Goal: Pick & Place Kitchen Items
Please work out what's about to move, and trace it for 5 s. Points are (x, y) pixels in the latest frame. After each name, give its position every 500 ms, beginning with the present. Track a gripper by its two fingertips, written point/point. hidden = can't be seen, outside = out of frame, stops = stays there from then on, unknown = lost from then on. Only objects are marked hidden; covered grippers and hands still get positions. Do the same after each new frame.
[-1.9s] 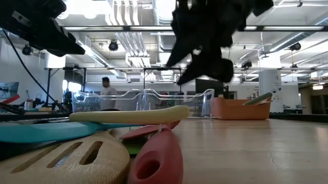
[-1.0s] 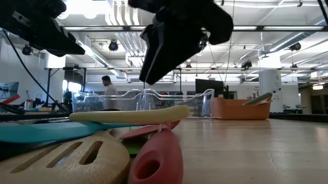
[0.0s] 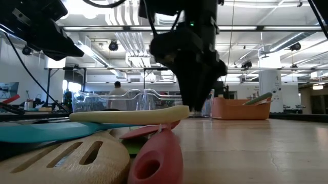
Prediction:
red slotted spoon: (158, 148) (158, 148) (158, 148) (158, 148) (169, 150) (180, 151) (230, 137) (247, 104) (228, 67) (192, 26) (184, 17)
knife with pale yellow handle: (97, 117) (97, 117) (97, 117) (97, 117) (100, 118) (103, 119) stops
wooden slotted spatula: (72, 157) (71, 157) (71, 157) (71, 157) (66, 158) (62, 158) stops
pink spatula: (143, 131) (143, 131) (142, 131) (141, 131) (138, 132) (135, 133) stops
robot's left gripper: (82, 53)/(82, 53) (82, 54)/(81, 54) (81, 55)/(81, 54) (81, 55)/(81, 54) (81, 55)/(81, 54) (81, 55)/(81, 54) (81, 55)/(81, 55) (81, 55)/(81, 54) (92, 33)/(91, 31) (113, 18)/(110, 3) (137, 7)/outside
robot's right gripper: (189, 111)/(198, 111) (177, 100)/(188, 106) (173, 111)/(184, 119) (174, 111)/(184, 119) (161, 122)/(172, 130) (159, 132)/(167, 137) (169, 125)/(169, 125) (186, 92)/(186, 92) (184, 40)/(184, 40) outside outside

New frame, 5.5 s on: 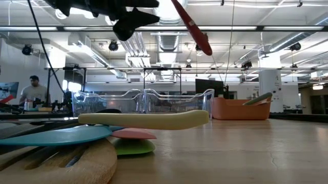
red slotted spoon: (186, 18) (176, 14) (171, 8) (150, 11) (127, 14) (112, 24) (115, 42) (114, 63) (112, 84) (111, 90) (110, 101)
robot's left gripper: (159, 19)/(158, 5) (171, 6)/outside outside outside (135, 8)/(135, 5) (116, 27)/(117, 27) (116, 51)/(117, 51) (117, 78)/(118, 78) (110, 91)/(110, 91) (108, 97)/(109, 97) (107, 107)/(107, 108)
robot's right gripper: outside outside outside outside outside (192, 4)/(194, 7) (196, 12)/(198, 13) (200, 16)/(202, 18) (201, 20)/(203, 21) (200, 22)/(203, 23) (201, 23)/(202, 24)

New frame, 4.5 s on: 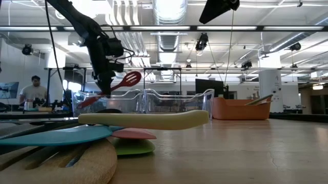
red slotted spoon: (111, 90) (110, 101) (109, 104) stops
robot's left gripper: (108, 97)/(109, 97) (107, 107)/(107, 108) (111, 103)/(113, 103) (111, 88)/(113, 88) (113, 52)/(116, 47) (109, 27)/(108, 16) (98, 17)/(90, 2) (72, 40)/(57, 23) (63, 77)/(50, 67) (60, 80)/(48, 71) (65, 72)/(55, 63)
robot's right gripper: (200, 22)/(203, 23) (201, 23)/(202, 24) (201, 23)/(203, 24) (201, 23)/(203, 24) (201, 23)/(203, 24) (201, 23)/(203, 24) (201, 24)/(203, 24) (193, 12)/(195, 16) outside/(176, 0) (150, 30)/(147, 34) (138, 54)/(133, 58)

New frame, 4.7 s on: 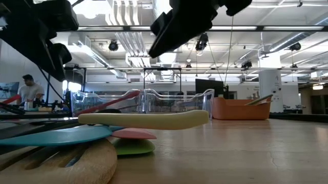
knife with pale yellow handle: (105, 120) (105, 120) (105, 120) (105, 120) (105, 120) (105, 120) (104, 120) (103, 120) (100, 110) (101, 79) (181, 54)
robot's left gripper: (63, 79)/(52, 70) (66, 65)/(56, 53) (70, 52)/(60, 40) stops
robot's right gripper: (155, 51)/(151, 54) (128, 68)/(122, 71) (113, 52)/(111, 61) (85, 78)/(93, 85) (86, 92)/(97, 99) (87, 111)/(97, 115) (86, 124)/(98, 126) (90, 127)/(99, 128) (94, 127)/(97, 127) (96, 84)/(98, 85) (173, 61)/(173, 61)

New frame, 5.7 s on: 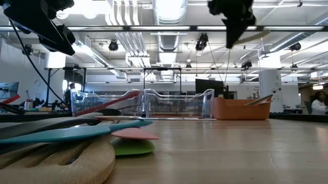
knife with pale yellow handle: (237, 42) (252, 62) (245, 81) (245, 97) (242, 101) (244, 105) stops
robot's right gripper: (228, 48)/(229, 48) (249, 67)/(250, 67) (244, 83)/(245, 83) (242, 100)/(242, 100) (242, 104)/(243, 103) (242, 104)/(243, 103) (240, 94)/(241, 93) (229, 68)/(229, 68) (199, 30)/(198, 33) (172, 11)/(170, 21) (131, 33)/(132, 51)

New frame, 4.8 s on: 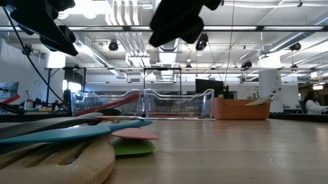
teal spatula: (72, 133) (72, 133) (72, 133) (72, 133) (72, 133) (78, 130) (87, 126) (95, 123) (105, 124) (109, 117) (92, 85)
pink spatula: (135, 133) (135, 133) (135, 133) (135, 133) (135, 133) (141, 135) (148, 137) (155, 139) (157, 140) stops
steel-bladed knife: (155, 118) (155, 118) (155, 118) (155, 118) (155, 118) (162, 120) (171, 123) (179, 125) (197, 127) (208, 123) (194, 100)
robot's right gripper: (154, 31)/(153, 44) (129, 68)/(127, 78) (106, 90)/(108, 98) (109, 107)/(111, 108) (107, 110)/(108, 112) (111, 129)/(111, 126) (125, 143)/(121, 139) (123, 146)/(120, 142) (121, 143)/(120, 142) (106, 129)/(106, 129) (50, 76)/(51, 77)

